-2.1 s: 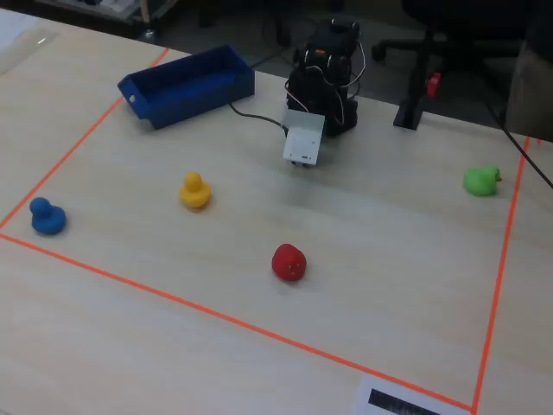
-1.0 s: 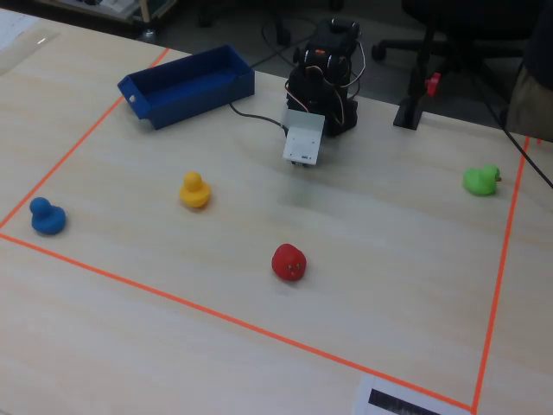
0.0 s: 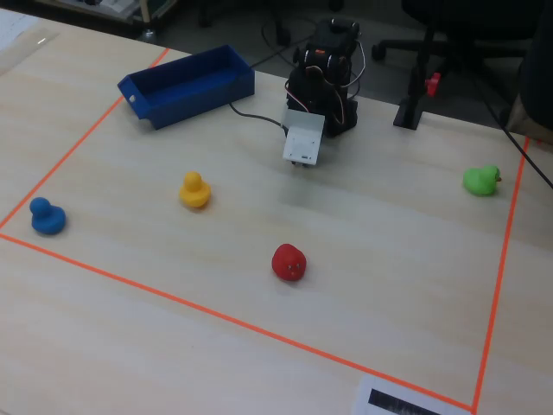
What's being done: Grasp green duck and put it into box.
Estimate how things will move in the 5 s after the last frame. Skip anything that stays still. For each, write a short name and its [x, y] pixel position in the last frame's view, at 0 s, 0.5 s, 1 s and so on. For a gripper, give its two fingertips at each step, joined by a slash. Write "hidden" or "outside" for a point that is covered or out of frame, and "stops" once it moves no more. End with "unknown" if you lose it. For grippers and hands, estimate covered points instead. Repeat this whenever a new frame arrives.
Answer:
gripper: [296, 166]/[299, 167] [296, 166]/[298, 166] [314, 159]/[314, 159] [392, 111]/[400, 106] [446, 154]/[457, 148] [463, 141]/[478, 130] [485, 160]/[502, 148] [484, 176]/[502, 164] [481, 184]/[501, 172] [482, 188]/[499, 178] [485, 186]/[489, 183]

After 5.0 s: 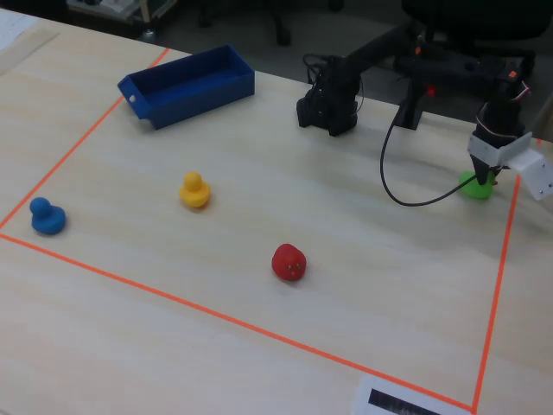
green rubber duck: [478, 184] [481, 156] [419, 142] [273, 118] [180, 68] [178, 70] [176, 72] [174, 79] [172, 87] [171, 93] [171, 93]
gripper: [485, 186]/[489, 183] [489, 158]/[493, 155] [427, 150]/[433, 149] [257, 118]/[263, 120] [172, 48]/[173, 51] [167, 28]/[167, 31] [168, 58]/[167, 61] [169, 78]/[169, 81] [174, 80]/[172, 92] [128, 59]/[128, 60] [257, 113]/[257, 113]

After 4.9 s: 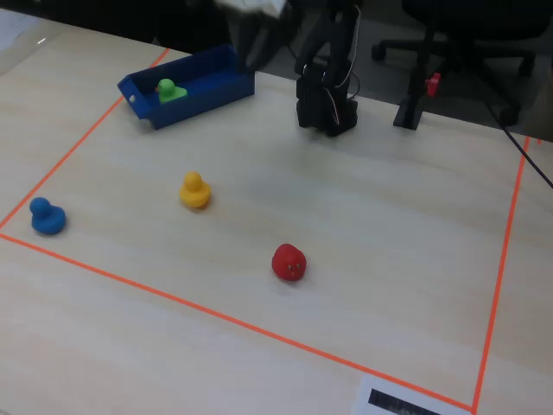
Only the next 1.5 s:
gripper: [237, 81]/[237, 81] [299, 153]/[299, 153] [298, 164]/[298, 164] [298, 165]/[306, 167]

